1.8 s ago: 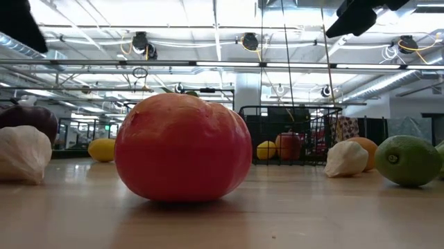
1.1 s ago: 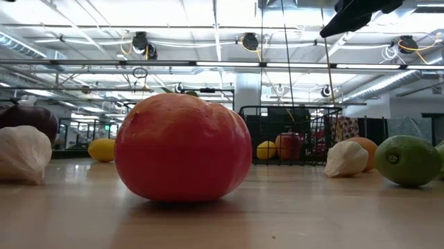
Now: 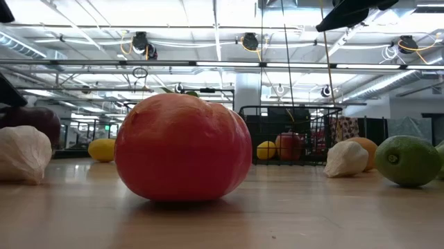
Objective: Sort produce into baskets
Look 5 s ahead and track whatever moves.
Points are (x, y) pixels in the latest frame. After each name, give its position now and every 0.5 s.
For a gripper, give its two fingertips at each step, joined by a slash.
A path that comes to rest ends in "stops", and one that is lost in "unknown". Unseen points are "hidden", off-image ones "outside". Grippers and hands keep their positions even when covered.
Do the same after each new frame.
dark red onion: (28, 134) (28, 134) (31, 126) (35, 113) (76, 71) (176, 10) (255, 3) (263, 63) (262, 102) (263, 114) (262, 120)
robot's left gripper: (23, 104)/(20, 104) (22, 106)/(20, 106) (21, 106)/(21, 106) (21, 89)/(21, 89) (70, 39)/(70, 39) outside outside (260, 50)/(260, 50) (256, 94)/(257, 94) (255, 93)/(256, 93) (259, 106)/(260, 106)
robot's right gripper: (335, 15)/(317, 29) (335, 15)/(317, 29) (335, 15)/(317, 29) (335, 15)/(317, 29) (335, 15)/(317, 29) (334, 14)/(316, 27) (337, 18)/(323, 30) (347, 19)/(333, 32) (347, 20)/(333, 33) (347, 20)/(333, 32) (345, 16)/(331, 29)

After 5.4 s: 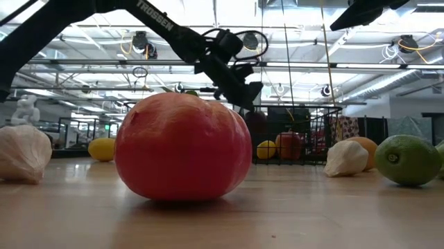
dark red onion: (255, 124) (267, 135) (282, 147) (279, 147) (298, 149) stops
robot's left gripper: (252, 109)/(253, 109) (251, 113)/(253, 113) (249, 116)/(253, 116) (252, 61)/(256, 59) (189, 33)/(189, 31) (131, 31)/(132, 31) (84, 58)/(82, 56) (55, 75)/(48, 71) (27, 90)/(7, 79) (42, 99)/outside (85, 121)/(18, 126)
robot's right gripper: (345, 16)/(331, 29) (346, 16)/(331, 29) (346, 16)/(331, 29) (346, 17)/(332, 30) (348, 4)/(332, 25) outside outside outside stops

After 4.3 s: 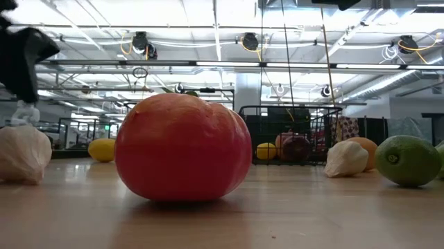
robot's left gripper: (33, 101)/outside (73, 110)/(6, 114) (84, 135)/(20, 137) (70, 165)/outside (55, 155)/outside (62, 131)/(7, 135) (39, 126)/outside (50, 124)/outside (44, 132)/outside (37, 138)/outside (28, 139)/outside

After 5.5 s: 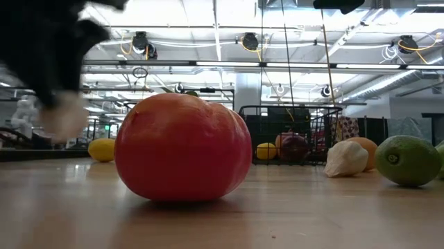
white garlic bulb: (63, 117) (194, 47) (197, 74) (195, 98) hidden hidden hidden hidden hidden hidden hidden
robot's left gripper: (77, 104)/(55, 106) (194, 36)/(190, 44) (199, 65)/(195, 74) (197, 103)/(199, 104) (196, 125)/(201, 127) (191, 131)/(199, 134) (195, 96)/(205, 97) (191, 31)/(200, 29) (176, 16)/(179, 10) (169, 18)/(172, 12) (169, 18)/(174, 12)
robot's right gripper: outside/(315, 5) outside/(314, 5) outside/(314, 5) outside/(315, 8) outside/(317, 14) outside/(318, 15) outside/(319, 17) outside/(322, 23) (366, 84)/(336, 96) (362, 134)/(330, 130) (363, 168)/(327, 157)

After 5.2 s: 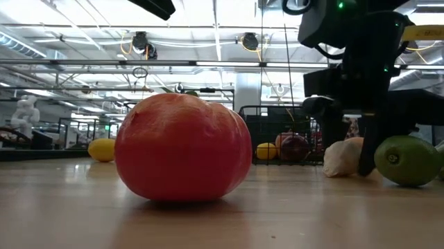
white garlic bulb: (343, 159) (342, 159) (332, 138) (255, 44) (222, 40) (214, 38) hidden hidden hidden hidden hidden
robot's left gripper: (169, 18)/(174, 12) (169, 19)/(173, 13) (169, 18)/(174, 13) (148, 28)/(152, 31) (137, 25)/(142, 32) (139, 38)/(137, 40) (137, 37)/(136, 42) (140, 35)/(141, 41) (144, 33)/(146, 40) (149, 21)/(153, 31) (155, 23)/(162, 28)
robot's right gripper: (359, 175)/(328, 164) (351, 172)/(327, 163) (341, 149)/(319, 144) (260, 50)/(244, 52) (222, 51)/(221, 40) (208, 42)/(216, 43) (194, 93)/(203, 95) (197, 107)/(208, 110) (235, 15)/(241, 30) (342, 27)/(334, 44) (371, 105)/(354, 102)

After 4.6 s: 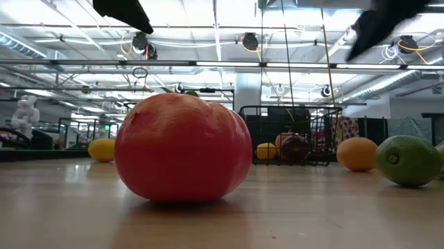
orange citrus fruit: (358, 154) (358, 154) (358, 154) (358, 154) (358, 154) (357, 154) (359, 154) (347, 128) (293, 57) (271, 42) (285, 75)
robot's left gripper: (149, 22)/(152, 32) (155, 24)/(161, 29) (159, 26)/(166, 31) (161, 30)/(167, 32) (160, 34)/(164, 34) (159, 35)/(163, 35) stops
robot's right gripper: (360, 55)/(346, 66) (368, 115)/(351, 111) (367, 139)/(345, 126) (366, 145)/(343, 132) (368, 155)/(345, 143) (367, 173)/(344, 160) (366, 170)/(350, 160) (363, 148)/(348, 145) (278, 45)/(272, 54) (256, 47)/(264, 48) (283, 89)/(292, 85)

